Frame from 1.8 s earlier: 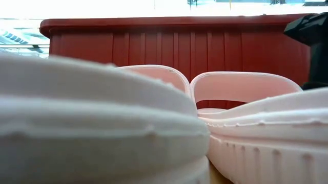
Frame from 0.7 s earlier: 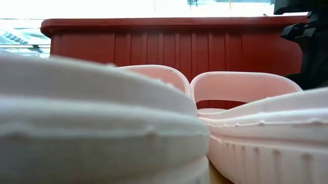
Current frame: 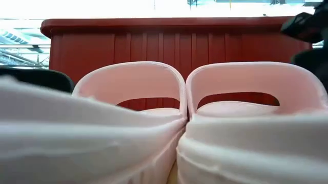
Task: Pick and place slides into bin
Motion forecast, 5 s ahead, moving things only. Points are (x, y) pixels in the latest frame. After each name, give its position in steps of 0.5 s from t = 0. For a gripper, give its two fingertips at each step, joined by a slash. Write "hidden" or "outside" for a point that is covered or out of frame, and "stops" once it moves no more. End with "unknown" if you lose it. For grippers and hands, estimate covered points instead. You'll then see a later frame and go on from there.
pink slide sandal: (256, 125) (237, 129) (238, 124) stops
pink slide sandal: (93, 125) (72, 120) stops
black slide sandal: (315, 70) (274, 11) hidden hidden (201, 3) (215, 7) (229, 11) hidden hidden hidden hidden
black slide sandal: (35, 88) (5, 91) stops
right gripper: (320, 60)/(327, 65) outside outside outside outside outside (233, 19)/(239, 21) (246, 31)/(252, 33) (251, 45)/(257, 47) (250, 54)/(256, 56) (249, 57)/(257, 59)

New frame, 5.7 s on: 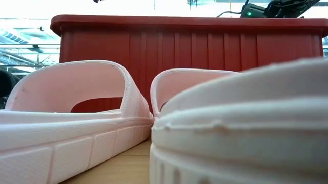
right gripper: (249, 58)/(260, 60) (246, 54)/(264, 56) (248, 46)/(266, 48) outside outside outside outside outside outside outside outside

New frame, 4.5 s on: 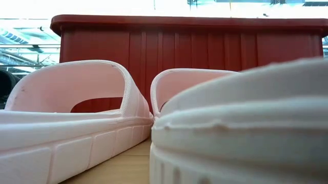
pink slide sandal: (238, 124) (238, 124) (238, 124) (241, 126) (242, 126) (241, 123) (241, 115) (238, 66) (201, 42) (164, 19) hidden
right gripper: outside outside (200, 67)/(219, 72) (202, 73)/(218, 80) (205, 81)/(214, 91) (205, 84)/(208, 91) (202, 79)/(204, 86) (203, 66)/(206, 73) outside outside outside

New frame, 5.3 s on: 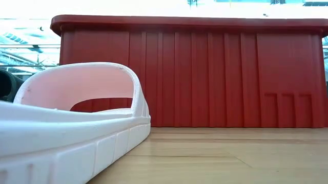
pink slide sandal: hidden hidden hidden (160, 4) (185, 9) hidden hidden hidden hidden hidden hidden
right gripper: outside outside outside outside (200, 7)/(204, 10) (203, 23)/(208, 25) (210, 46)/(214, 48) (216, 63)/(220, 65) (223, 74)/(227, 76) (227, 84)/(232, 86) (228, 86)/(233, 88)

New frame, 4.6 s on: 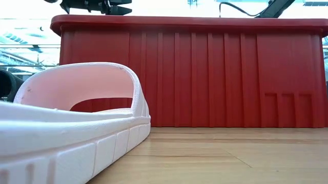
right gripper: (228, 86)/(232, 88) (228, 87)/(233, 89) (228, 87)/(234, 89) (226, 87)/(237, 89) (223, 85)/(239, 87) (220, 79)/(237, 81) (213, 60)/(231, 62) (204, 15)/(219, 20) outside outside outside

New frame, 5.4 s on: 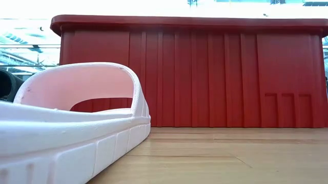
pink slide sandal: (71, 123) (71, 123) (71, 123) (71, 123) (71, 123) (71, 123) (71, 123) (73, 123) (77, 123) (80, 120) (81, 114)
black slide sandal: (7, 91) (7, 91) (7, 91) (7, 91) (7, 91) (7, 91) (7, 91) (10, 92) (16, 93) stops
left gripper: outside outside outside outside outside (80, 50)/(39, 57) (79, 50)/(41, 59) (83, 59)/(55, 72) (91, 75)/(75, 90) (95, 81)/(88, 95) (96, 81)/(93, 89)

